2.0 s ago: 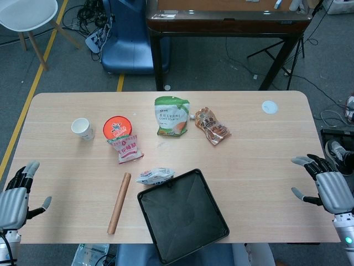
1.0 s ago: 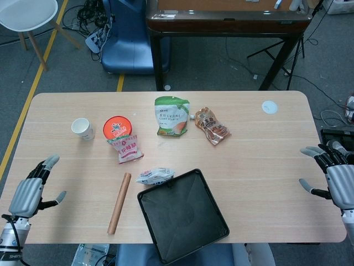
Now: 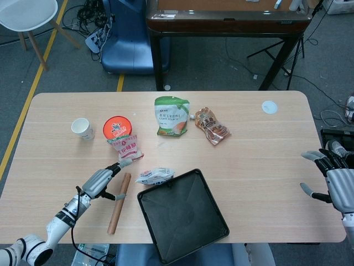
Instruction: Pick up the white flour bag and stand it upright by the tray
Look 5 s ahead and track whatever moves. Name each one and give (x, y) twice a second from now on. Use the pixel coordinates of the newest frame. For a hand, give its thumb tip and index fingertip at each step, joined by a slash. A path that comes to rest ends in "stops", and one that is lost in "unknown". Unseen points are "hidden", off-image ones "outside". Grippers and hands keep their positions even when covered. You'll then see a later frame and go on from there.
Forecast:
white flour bag: (156, 176) (156, 176) (156, 176) (156, 177) (155, 175) (153, 170) (150, 173) (153, 184) (143, 185) (134, 185) (133, 185)
left robot hand: (125, 196)/(132, 161) (140, 191)/(146, 158) (151, 190)/(158, 158) (156, 189)/(163, 160) (156, 183)/(161, 161) (153, 175)/(157, 161) (150, 174)/(157, 164) (149, 183)/(156, 174) (141, 185)/(143, 176) (134, 187)/(131, 178) (134, 189)/(128, 182)
right robot hand: (301, 183)/(301, 155) (301, 185)/(303, 156) (305, 186)/(307, 157) (307, 187)/(309, 158) (307, 187)/(309, 158) (307, 186)/(309, 158) (306, 187)/(307, 158) (307, 189)/(310, 160) (309, 191)/(312, 161) (311, 191)/(314, 161) (312, 191)/(315, 161)

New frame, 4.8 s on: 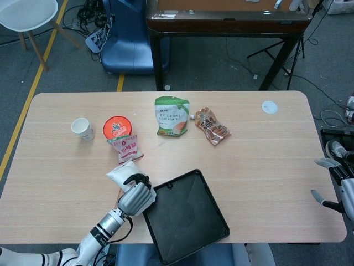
white flour bag: (132, 186) (134, 184) (133, 185) (132, 184) (134, 185) (141, 187) (151, 179) (155, 169) (156, 167) (159, 169) (157, 172)
left robot hand: (133, 188)/(128, 181) (135, 189)/(129, 183) (135, 190)/(129, 185) (134, 188)/(128, 182) (135, 188)/(129, 180) (140, 187)/(141, 178) (147, 180)/(154, 170) (153, 175)/(157, 161) (156, 174)/(158, 159) (158, 176)/(161, 160) (157, 178)/(163, 154)

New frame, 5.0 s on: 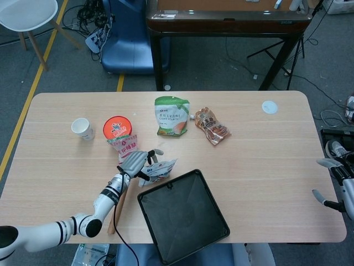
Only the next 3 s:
left robot hand: (157, 178)/(163, 154) (154, 181)/(162, 149) (153, 185)/(162, 149) (150, 185)/(157, 147) (130, 182)/(135, 140) (89, 179)/(86, 139) (57, 192)/(45, 154)
right robot hand: (313, 190)/(316, 161) (312, 190)/(316, 160) (310, 189)/(314, 160) (308, 189)/(311, 159) (306, 188)/(308, 159) (300, 186)/(301, 157) (291, 186)/(290, 157)

